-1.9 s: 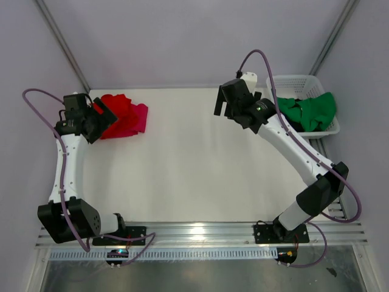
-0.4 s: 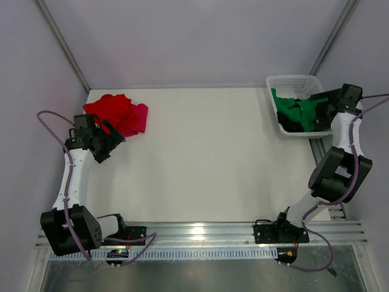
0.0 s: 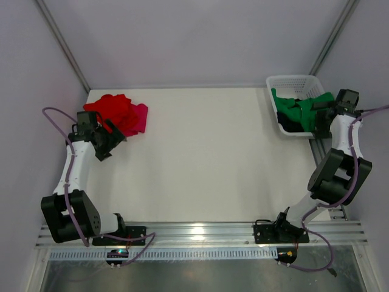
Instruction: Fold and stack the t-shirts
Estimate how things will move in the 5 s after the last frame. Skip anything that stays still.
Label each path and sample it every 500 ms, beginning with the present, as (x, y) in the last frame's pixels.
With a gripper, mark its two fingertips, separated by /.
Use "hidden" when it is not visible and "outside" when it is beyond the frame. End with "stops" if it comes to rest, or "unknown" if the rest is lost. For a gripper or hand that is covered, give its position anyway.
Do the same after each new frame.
green t-shirt: (307, 113) (307, 113) (307, 113) (305, 110) (300, 103) (268, 92) (246, 107) (197, 163) (200, 184) (202, 186) (204, 186)
robot's right gripper: (312, 112)/(313, 132) (319, 115)/(321, 135) (319, 114)/(321, 127) (314, 117)/(314, 117) (307, 90)/(307, 90) (270, 78)/(270, 78) (244, 82)/(244, 82) (219, 111)/(219, 111) (216, 146)/(216, 146) (224, 160)/(224, 160) (235, 165)/(235, 165)

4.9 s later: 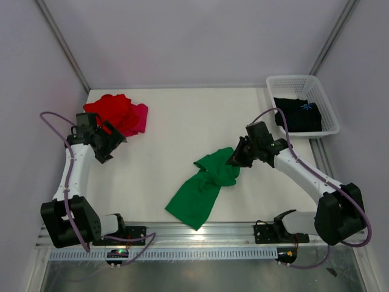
green t-shirt: (203, 186) (207, 186) (208, 186) (208, 186) (208, 186) (208, 186) (213, 176) (221, 159) (230, 143) (212, 133) (243, 146)
robot's left gripper: (113, 156)/(125, 141) (114, 158)/(127, 144) (117, 158)/(129, 143) (118, 158)/(130, 144) (117, 157)/(129, 142) (117, 157)/(129, 142) (117, 157)/(129, 142) (117, 156)/(129, 142) (118, 157)/(130, 142) (120, 156)/(131, 141) (122, 157)/(133, 142)
robot's right gripper: (228, 163)/(228, 163) (244, 167)/(261, 180) (227, 170)/(245, 177) (217, 184)/(237, 177) (223, 186)/(237, 177) (226, 178)/(233, 174) (230, 174)/(230, 174) (248, 109)/(248, 109) (248, 80)/(248, 80) (206, 79)/(206, 79) (279, 68)/(279, 68)

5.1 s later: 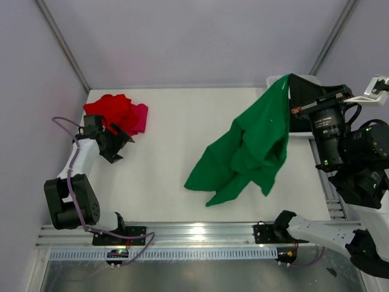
green t-shirt: (248, 148) (240, 168) (198, 167) (190, 161) (192, 164) (200, 174) (199, 176) (200, 176) (201, 176) (203, 173) (205, 171)
robot's left gripper: (123, 157)/(133, 142) (123, 157)/(133, 142) (123, 158)/(133, 143) (123, 158)/(133, 143) (123, 157)/(133, 142) (130, 162)/(141, 148) (150, 181)/(165, 172) (155, 182)/(171, 174) (161, 191)/(178, 186) (172, 198)/(190, 193) (188, 214)/(205, 207)
robot's right gripper: (286, 73)/(286, 73) (222, 116)/(222, 116) (182, 107)/(182, 107) (200, 77)/(200, 77) (232, 91)/(232, 91) (241, 128)/(241, 128) (240, 138)/(240, 138) (247, 143)/(247, 143) (252, 151)/(252, 151) (242, 128)/(242, 128) (238, 119)/(245, 122)

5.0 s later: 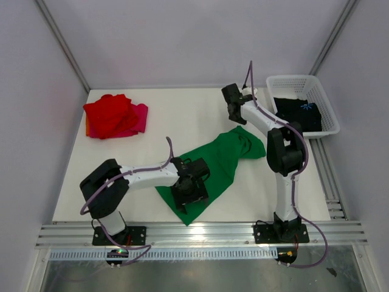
green t-shirt: (205, 171) (206, 171) (207, 170) (208, 169) (206, 159) (193, 139) (181, 139) (176, 146) stops
robot's left gripper: (188, 212)/(205, 206) (179, 222)/(196, 217) (183, 220)/(198, 217) (190, 215)/(190, 215) (184, 179)/(184, 179) (133, 98)/(133, 98) (137, 101)/(137, 101) (128, 132)/(128, 132) (119, 136)/(128, 135) (124, 144)/(138, 138) (143, 181)/(155, 174)
robot's right gripper: (238, 120)/(244, 122) (240, 117)/(251, 121) (240, 118)/(251, 123) (242, 120)/(254, 124) (245, 119)/(256, 124) (244, 119)/(255, 124) (243, 121)/(254, 126) (240, 118)/(252, 122) (241, 129)/(253, 132) (236, 140)/(248, 142) (230, 139)/(243, 140)

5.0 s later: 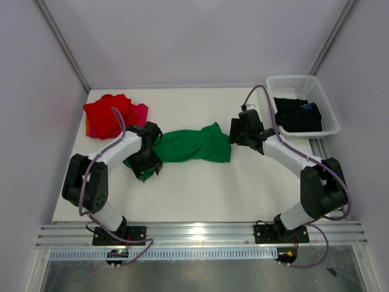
robot's left gripper: (144, 181)/(156, 174) (150, 173)/(162, 166) (139, 168)/(151, 164) (141, 177)/(154, 176) (142, 173)/(151, 173) (144, 175)/(144, 175) (144, 156)/(144, 156) (142, 129)/(142, 129) (144, 169)/(150, 170) (144, 169)/(151, 170) (148, 177)/(154, 178)
robot's right gripper: (230, 139)/(243, 140) (231, 141)/(244, 142) (231, 141)/(244, 142) (231, 142)/(244, 143) (231, 143)/(244, 144) (231, 144)/(244, 145) (231, 144)/(244, 145) (230, 147)/(243, 148) stops

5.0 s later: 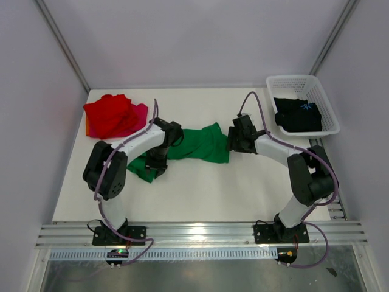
green t-shirt: (178, 149) (178, 149) (178, 149) (177, 147) (173, 147) (169, 147) (172, 139) (182, 124) (176, 138) (171, 148) (171, 148)
robot's left gripper: (148, 177)/(154, 178) (146, 174)/(151, 175) (149, 171)/(149, 171) (154, 132)/(154, 132) (135, 106)/(135, 106) (155, 165)/(155, 165) (157, 173)/(158, 173) (168, 97)/(169, 97) (156, 96)/(157, 95) (159, 113)/(161, 112) (168, 163)/(175, 162)

